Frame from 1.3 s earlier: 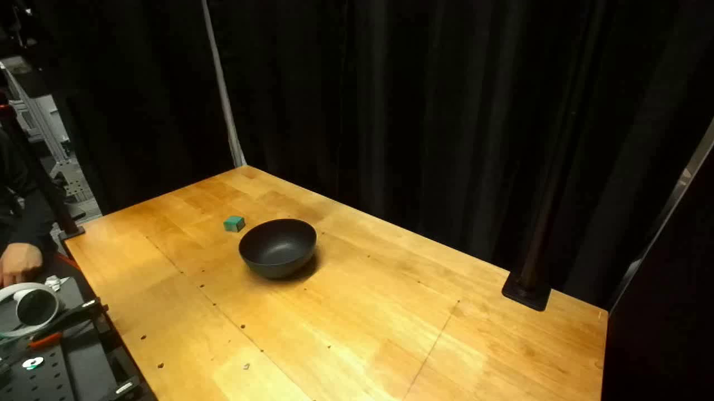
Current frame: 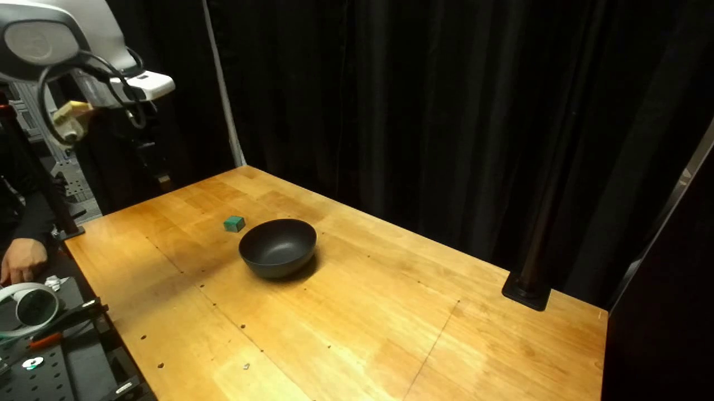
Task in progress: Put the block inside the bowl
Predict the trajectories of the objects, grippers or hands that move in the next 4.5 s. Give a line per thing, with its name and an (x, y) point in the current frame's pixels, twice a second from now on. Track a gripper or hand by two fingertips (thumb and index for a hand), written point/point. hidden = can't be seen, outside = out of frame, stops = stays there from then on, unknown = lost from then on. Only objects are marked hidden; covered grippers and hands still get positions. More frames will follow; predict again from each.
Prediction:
green block: (234, 224) (234, 224) (234, 224) (234, 224) (235, 224) (238, 225) (261, 224) (282, 229) (292, 250) (292, 250)
human hand: (2, 280)/(14, 286) (4, 280)/(17, 285) (3, 271)/(1, 280) (8, 270)/(2, 282) (10, 271)/(4, 284) (2, 281)/(19, 285) stops
gripper: (173, 190)/(163, 175) (203, 222)/(188, 206) (221, 229)/(207, 213) (238, 229)/(223, 216) (249, 230)/(238, 222) (250, 226)/(243, 220) (279, 193)/(271, 191) (287, 203)/(277, 202) (257, 170)/(245, 163) (219, 119)/(205, 116)

